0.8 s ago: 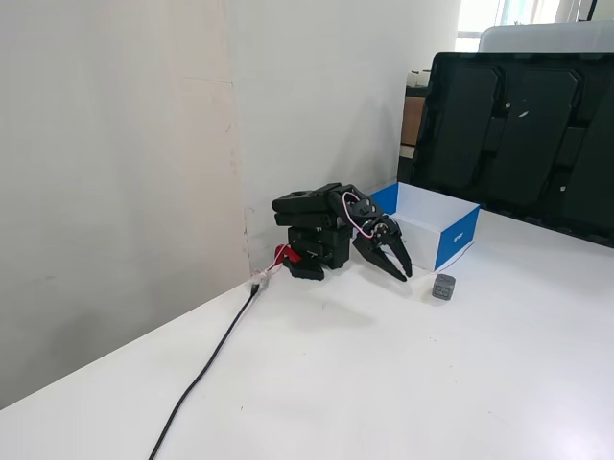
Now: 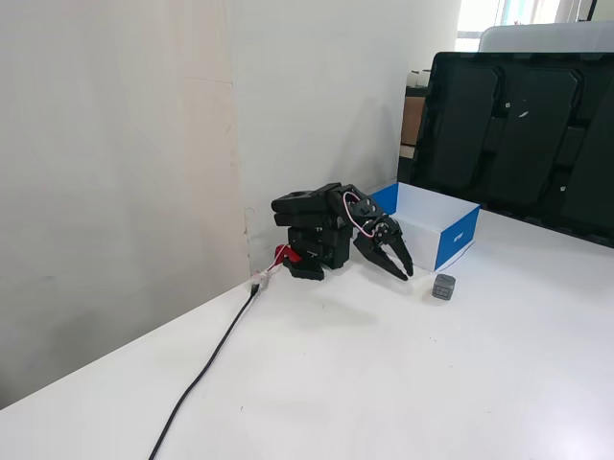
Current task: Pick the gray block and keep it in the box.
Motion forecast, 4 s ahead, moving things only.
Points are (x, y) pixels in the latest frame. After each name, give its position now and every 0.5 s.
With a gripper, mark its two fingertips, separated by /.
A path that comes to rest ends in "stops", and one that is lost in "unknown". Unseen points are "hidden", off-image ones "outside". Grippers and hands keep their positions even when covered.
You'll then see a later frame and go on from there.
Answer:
gray block: (443, 287) (443, 287) (443, 287) (440, 286) (441, 210) (416, 222) hidden (419, 220) (419, 220)
black robot gripper: (407, 280)/(412, 275) (414, 266)/(418, 263) (419, 270)/(446, 264) (432, 285)/(454, 285) (433, 214)/(455, 204) (410, 199)/(428, 175) (426, 264)/(432, 262) (409, 278)/(413, 273) (406, 281)/(411, 276)

